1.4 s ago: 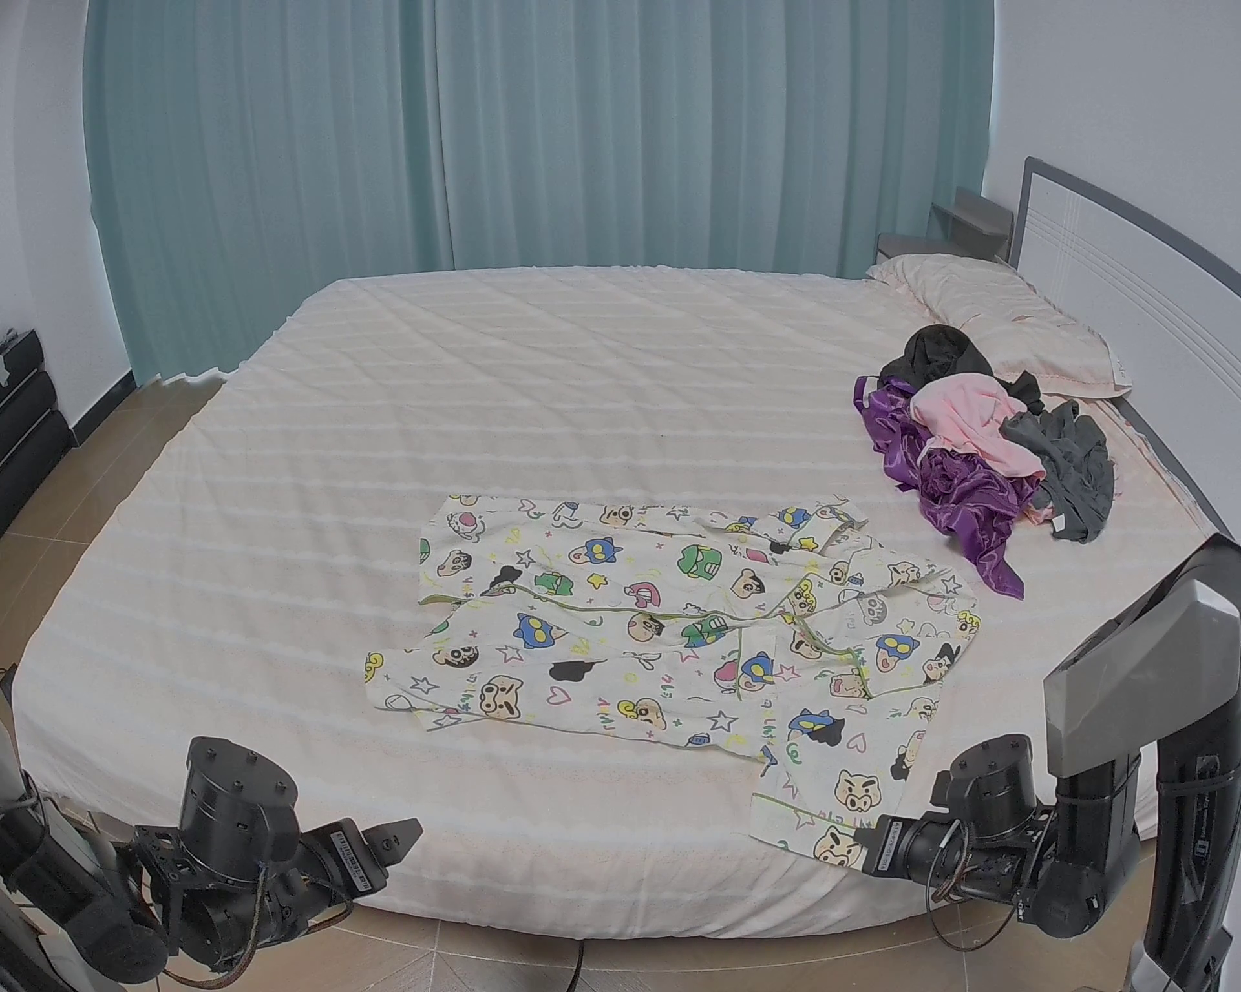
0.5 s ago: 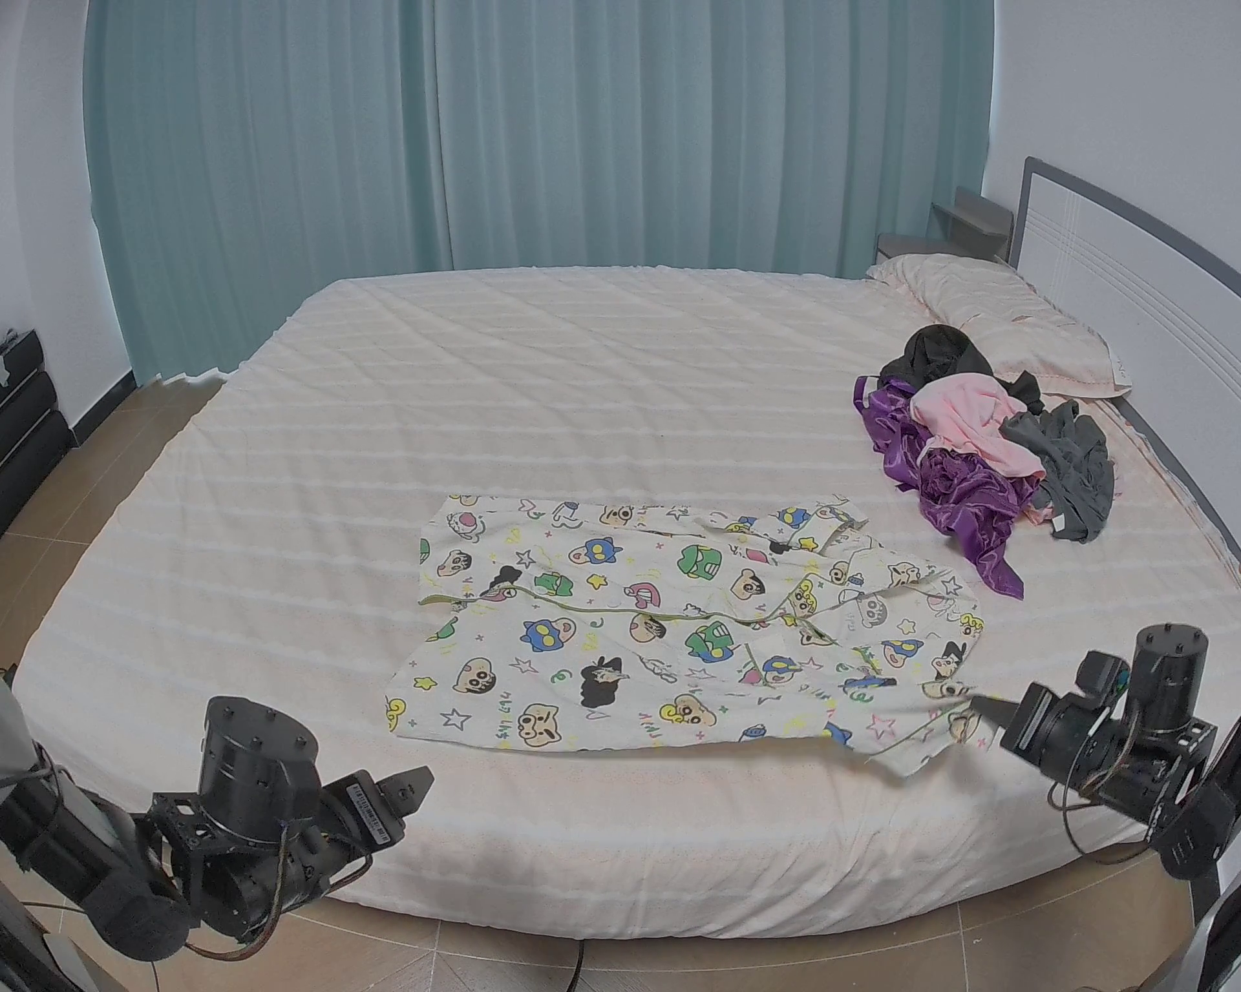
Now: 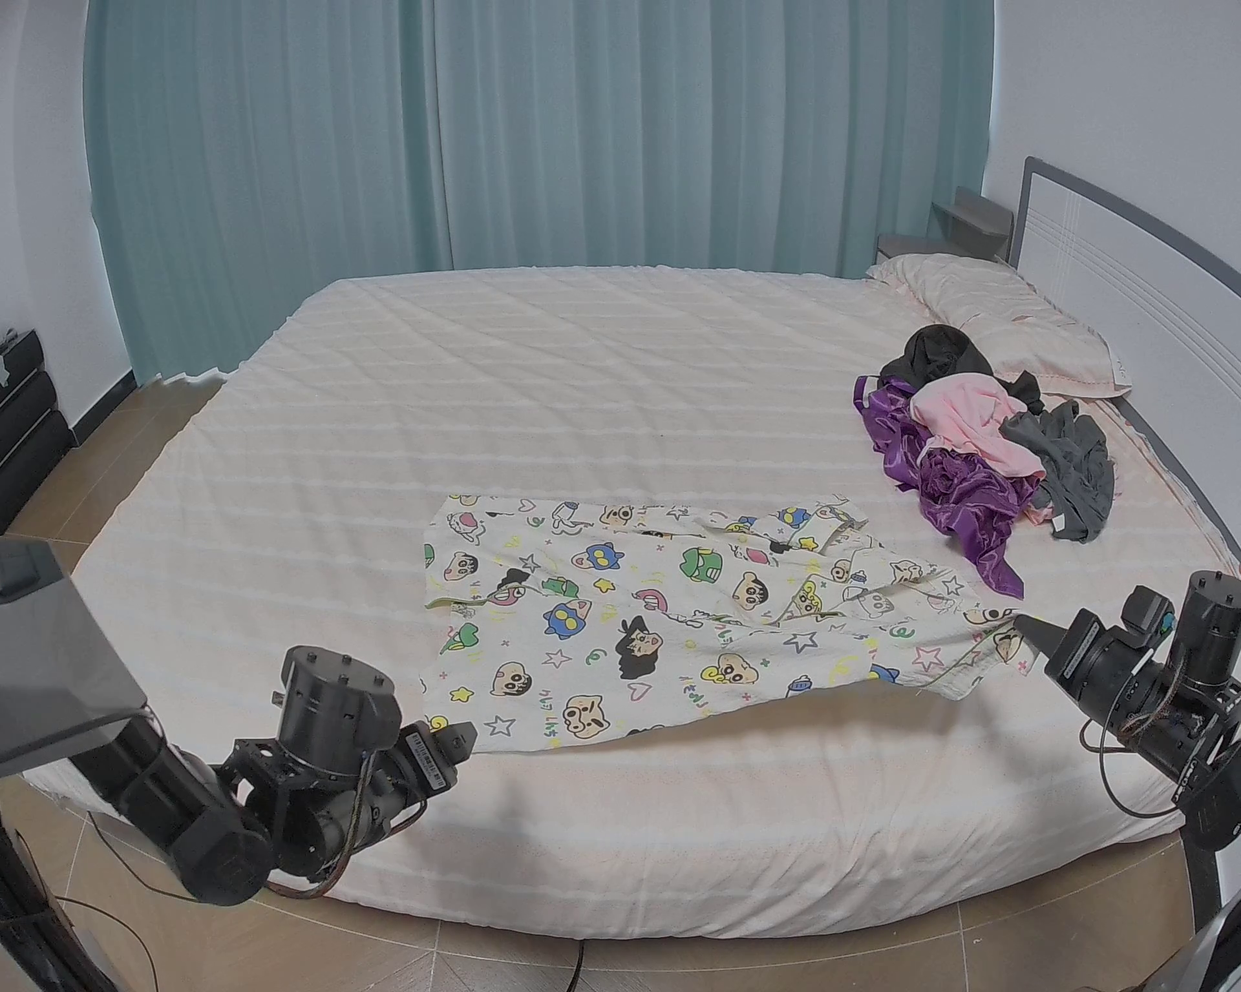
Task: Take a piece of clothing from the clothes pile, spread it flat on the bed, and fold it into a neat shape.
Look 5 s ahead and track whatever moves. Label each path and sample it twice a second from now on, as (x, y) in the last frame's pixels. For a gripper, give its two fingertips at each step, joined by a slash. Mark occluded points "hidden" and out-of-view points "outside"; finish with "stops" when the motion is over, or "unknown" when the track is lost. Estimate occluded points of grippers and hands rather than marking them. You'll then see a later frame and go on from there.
cartoon print pajama shirt: (694, 620) (695, 620) (695, 620) (696, 620) (694, 622) (694, 617) (694, 614) (694, 624) (695, 636) (693, 642) (688, 645)
robot's left gripper: (376, 770)/(466, 730) (411, 732)/(497, 702) (451, 731)/(491, 718) (457, 720)/(460, 719) (419, 710)/(422, 709) (392, 655)/(396, 654) (378, 625)/(382, 623) (356, 669)/(359, 667) (383, 709)/(387, 708) (419, 692)/(422, 690) (419, 697)/(464, 679)
robot's right gripper: (1021, 621)/(1023, 623) (1027, 614)/(1029, 617) (1024, 621)/(1026, 623) (1023, 626)/(1025, 629) (1020, 633)/(1022, 635) (1020, 630)/(1022, 632) (1021, 632)/(1023, 634) (1024, 667)/(1026, 669) (1013, 698)/(1016, 699) (996, 674)/(999, 675) (993, 675)/(995, 676)

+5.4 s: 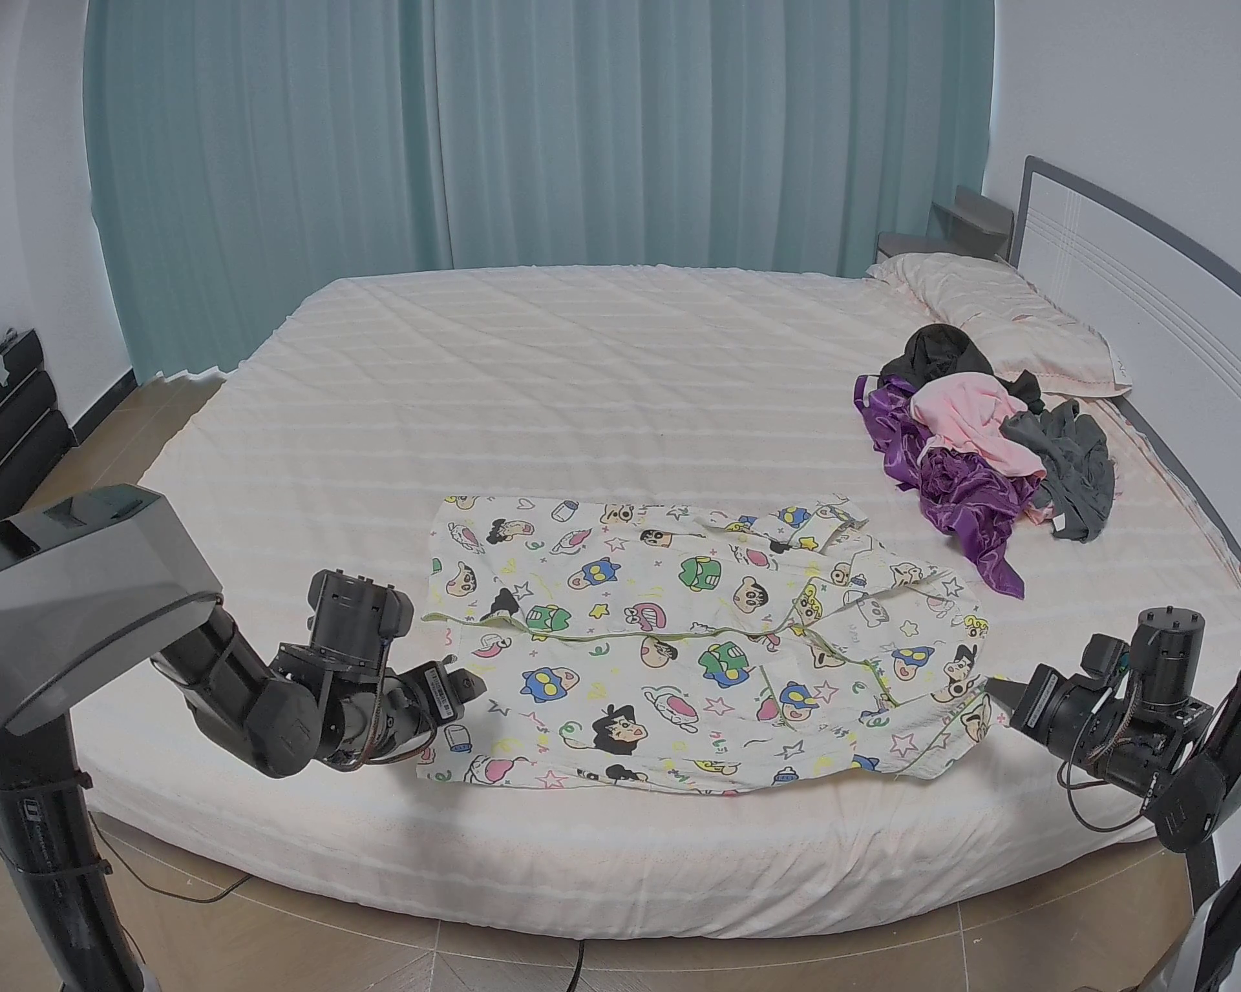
cartoon print pajama shirt: (688, 647) (688, 647) (688, 647) (687, 648) (683, 655) (673, 676) (671, 683) (671, 684) (674, 708) (677, 738) (675, 754)
robot's left gripper: (397, 723)/(479, 690) (407, 734)/(489, 724) (431, 744)/(510, 737) (446, 761)/(449, 760) (409, 794)/(412, 794) (394, 833)/(398, 834) (357, 842)/(426, 852) (304, 790)/(386, 778) (270, 759)/(347, 726) (279, 762)/(357, 730) (298, 781)/(378, 752)
robot's right gripper: (990, 685)/(992, 686) (990, 688)/(992, 690) (990, 690)/(992, 691) (992, 700)/(994, 701) (992, 731)/(995, 732) (965, 802)/(968, 803) (930, 828)/(989, 840) (941, 772)/(1008, 793) (941, 729)/(1006, 753) stops

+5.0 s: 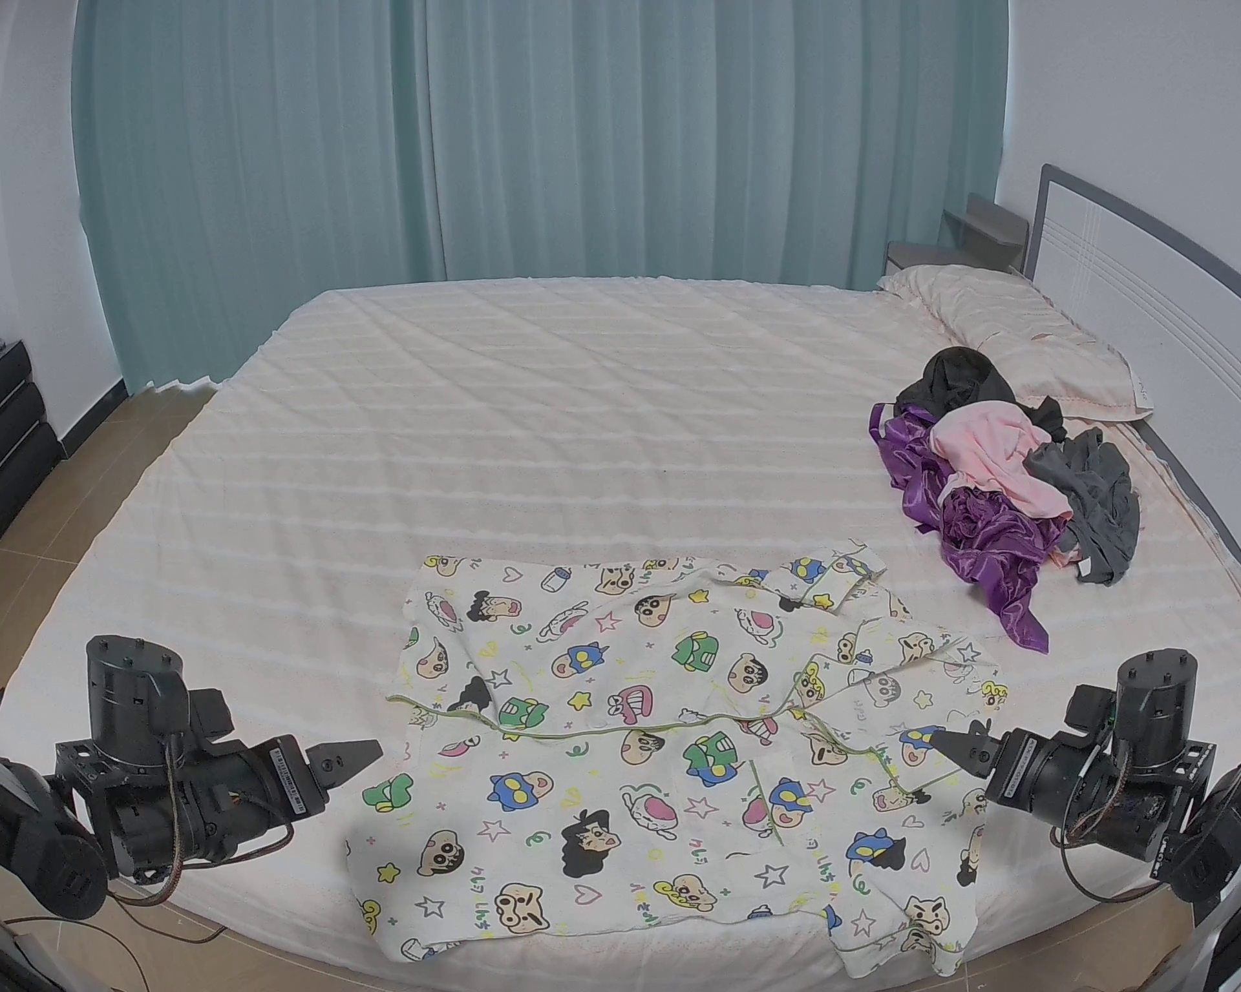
cartoon print pajama shirt: (675, 754) (628, 758) (626, 761) (626, 761) (626, 761) (626, 761) (634, 759) stops
robot's left gripper: (298, 781)/(378, 752) (310, 804)/(391, 777) (281, 794)/(357, 779) (288, 827)/(360, 811) (310, 820)/(337, 814) (324, 803)/(328, 803) (406, 837)/(411, 838) (439, 877)/(465, 882) (432, 870)/(537, 891) (458, 869)/(568, 893) (446, 918)/(556, 952)
robot's right gripper: (938, 734)/(1003, 758) (930, 745)/(997, 765) (926, 754)/(993, 773) (922, 760)/(990, 777) stops

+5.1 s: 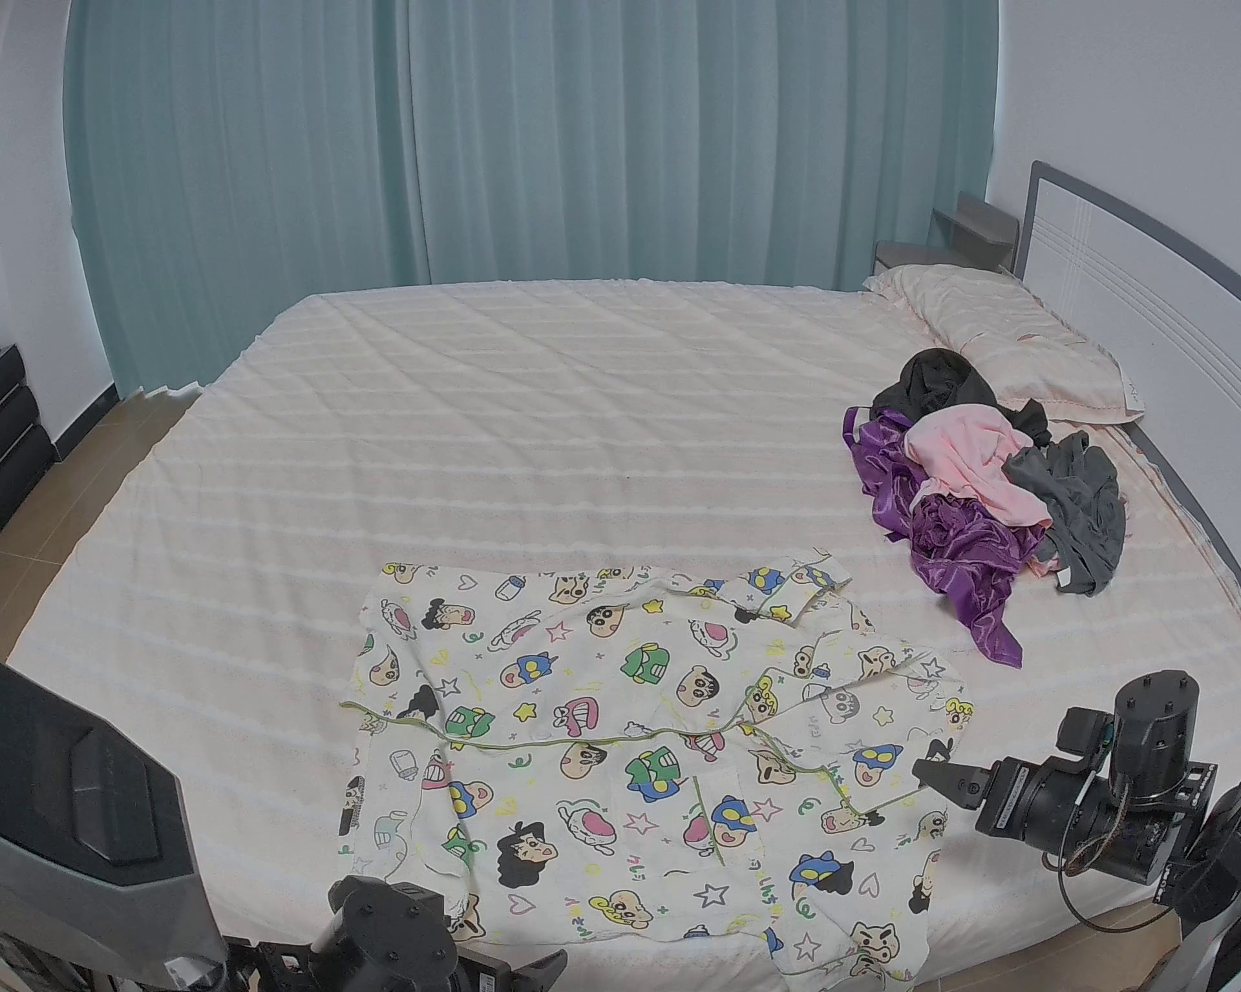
robot's left gripper: (447, 919)/(557, 953) (400, 895)/(500, 888) (407, 881)/(482, 827) (419, 867)/(486, 806) (424, 836)/(427, 833) (384, 810)/(388, 808) (313, 762)/(317, 761) (319, 724)/(322, 723) (282, 722)/(330, 708) (263, 738)/(332, 706) (269, 749)/(328, 699)
robot's right gripper: (920, 764)/(987, 781) (920, 764)/(986, 780) (919, 764)/(986, 780) (919, 765)/(986, 781) (918, 769)/(985, 784) (918, 768)/(985, 783) (919, 766)/(986, 781) (919, 766)/(986, 781) (920, 766)/(986, 781) (919, 765)/(985, 781) (882, 673)/(951, 704)

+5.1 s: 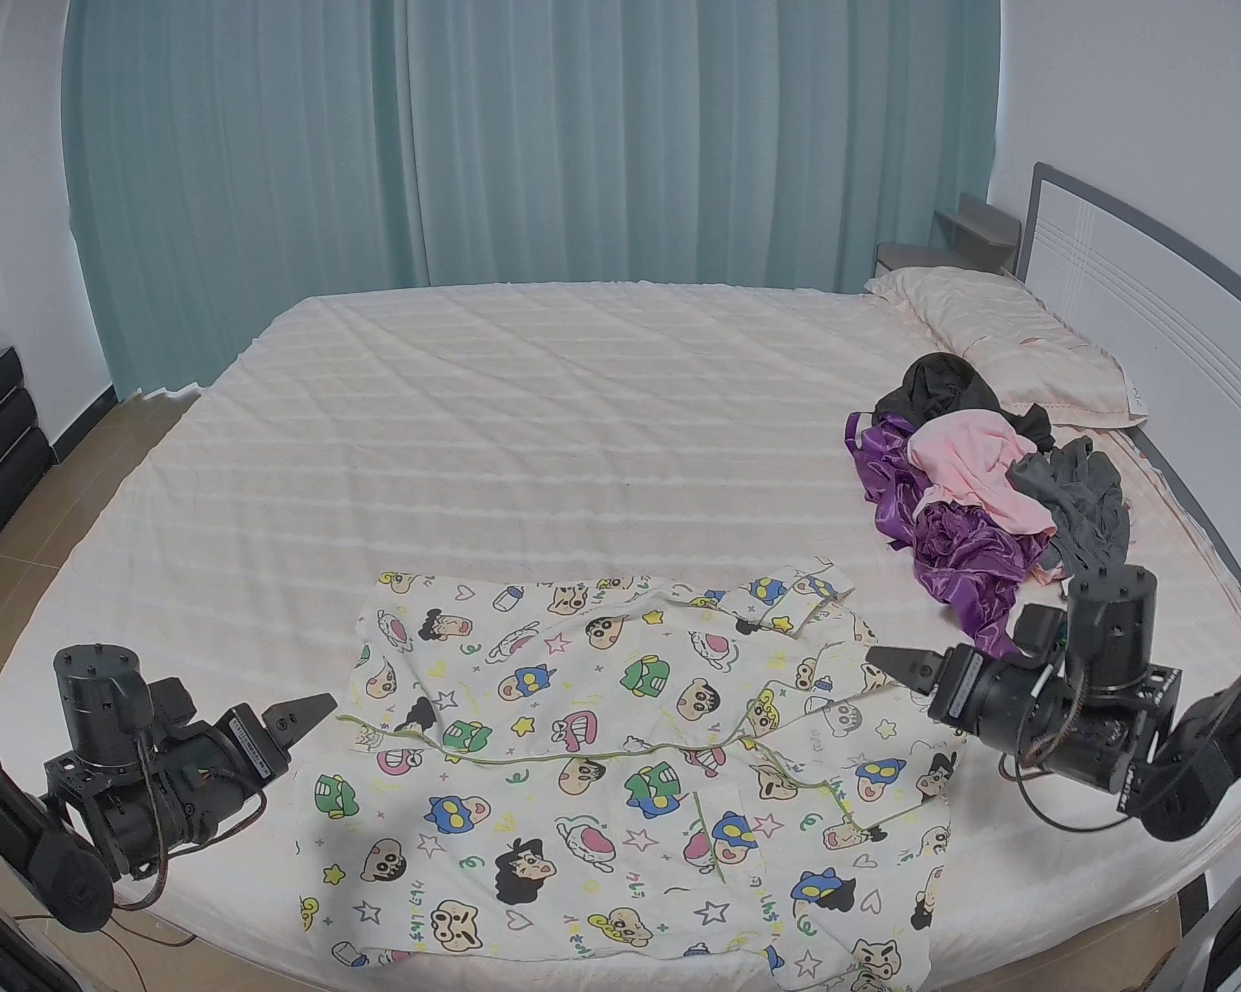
robot's left gripper: (271, 752)/(330, 703) (277, 761)/(336, 713) (286, 764)/(343, 713) (285, 765)/(342, 714) stops
robot's right gripper: (871, 650)/(941, 684) (789, 592)/(859, 633) (747, 613)/(813, 655) (737, 495)/(795, 543) (755, 499)/(816, 542) (800, 554)/(866, 586) (887, 644)/(947, 657) (895, 682)/(943, 698) (898, 700)/(922, 708) (926, 707)/(929, 708) (969, 732)/(972, 733)

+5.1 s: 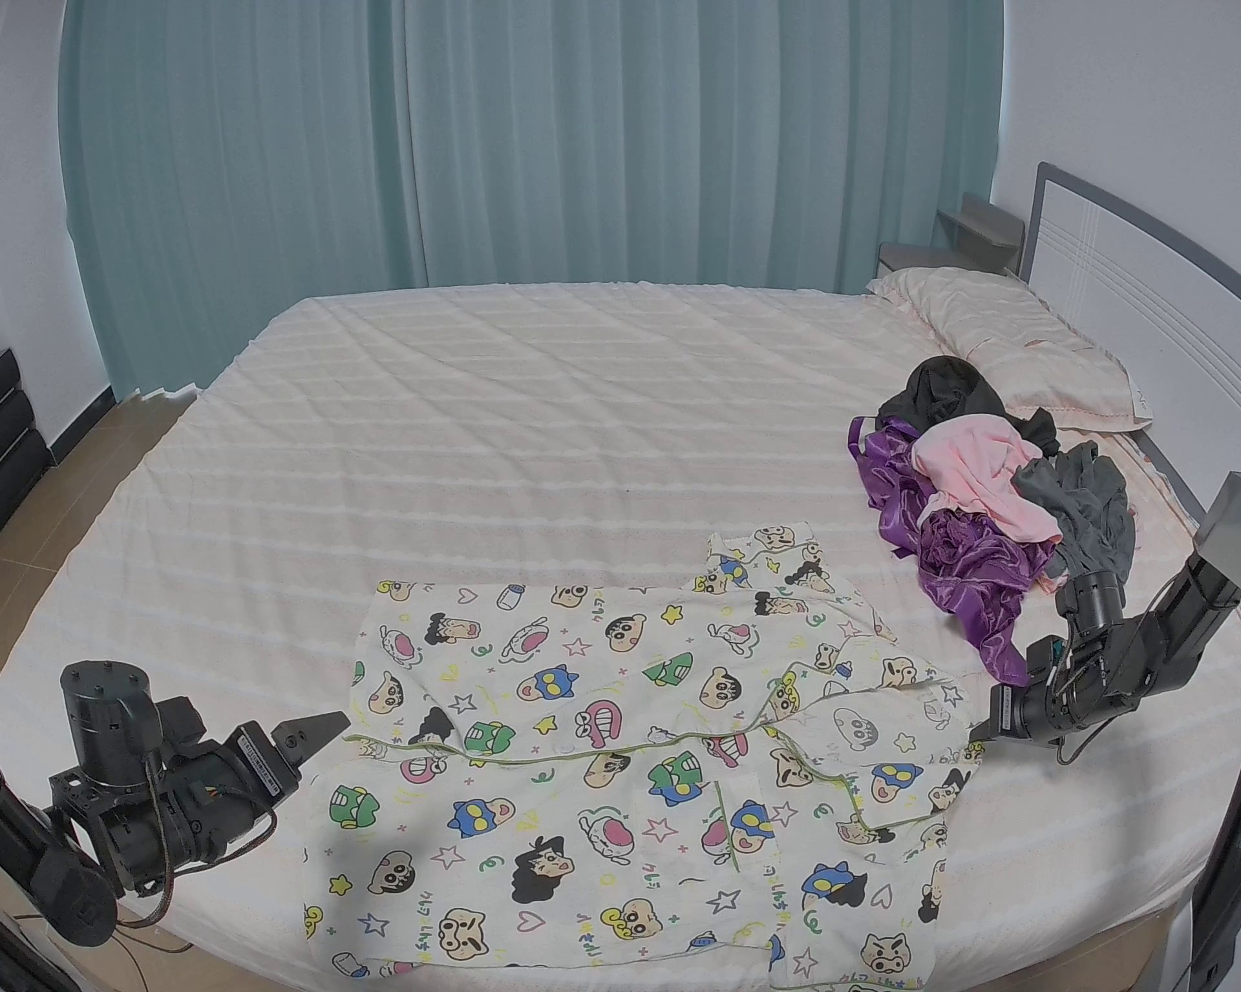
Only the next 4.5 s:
robot's right gripper: (974, 736)/(977, 737) (989, 743)/(992, 743) (971, 708)/(1030, 717) (889, 542)/(946, 583) (796, 535)/(854, 573) (785, 558)/(846, 587) (786, 559)/(848, 586) (813, 577)/(816, 578) (842, 536)/(844, 537) (853, 531)/(855, 533)

